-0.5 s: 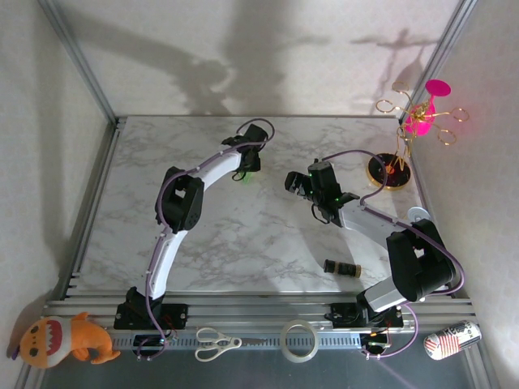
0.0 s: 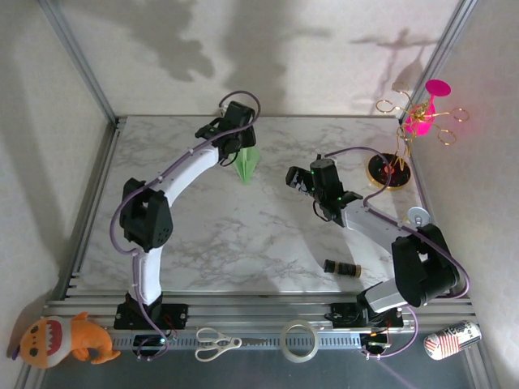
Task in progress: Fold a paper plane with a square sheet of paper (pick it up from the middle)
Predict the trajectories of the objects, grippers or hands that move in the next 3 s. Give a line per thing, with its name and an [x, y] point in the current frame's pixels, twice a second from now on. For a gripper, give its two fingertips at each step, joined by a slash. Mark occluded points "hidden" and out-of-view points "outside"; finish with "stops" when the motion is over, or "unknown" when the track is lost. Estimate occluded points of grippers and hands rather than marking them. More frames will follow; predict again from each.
robot's left gripper: [234, 137]/[248, 134] [157, 150]/[186, 135] [111, 209]/[134, 186] [118, 210]/[144, 193] [139, 196]/[167, 187] [140, 189]/[168, 180] [140, 190]/[167, 181]
robot's right gripper: [294, 173]/[318, 182] [323, 155]/[351, 164] [357, 180]/[385, 192] [358, 188]/[386, 197] [350, 189]/[378, 193] [349, 184]/[377, 188] [349, 185]/[376, 188]

